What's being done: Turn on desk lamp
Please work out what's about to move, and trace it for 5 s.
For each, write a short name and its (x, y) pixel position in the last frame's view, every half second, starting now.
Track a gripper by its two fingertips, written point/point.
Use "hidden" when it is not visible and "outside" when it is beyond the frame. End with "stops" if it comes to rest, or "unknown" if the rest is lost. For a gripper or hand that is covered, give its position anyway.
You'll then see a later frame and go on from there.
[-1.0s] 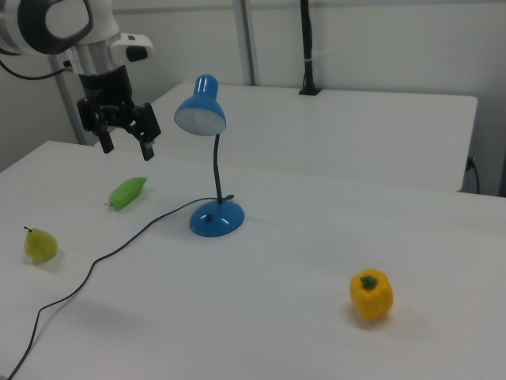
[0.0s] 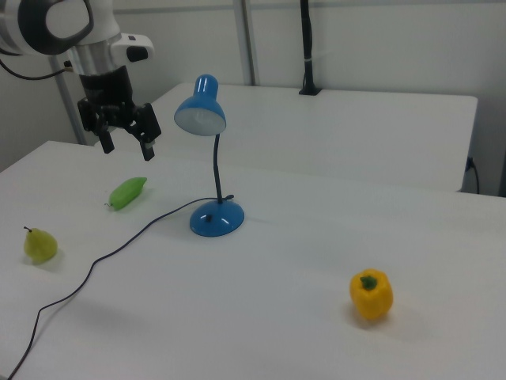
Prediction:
gripper: (156, 160)/(120, 154) (154, 159)/(131, 156) (143, 167)/(143, 167) (169, 178)/(168, 178) (193, 191)/(193, 191) (212, 202)/(211, 202) (218, 212)/(218, 212) stops

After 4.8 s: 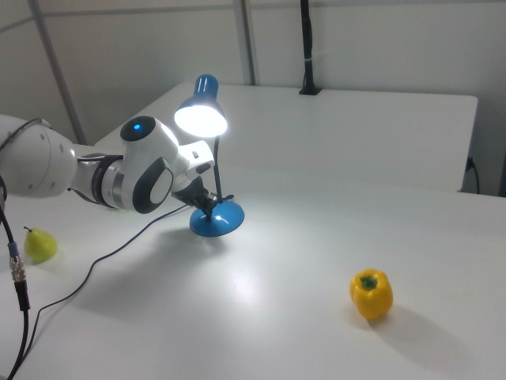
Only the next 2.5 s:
gripper: (218, 214)/(218, 214) (219, 213)/(218, 213) (186, 213)/(183, 212) (152, 197)/(121, 192) (128, 164)/(94, 156) (156, 156)/(120, 148)

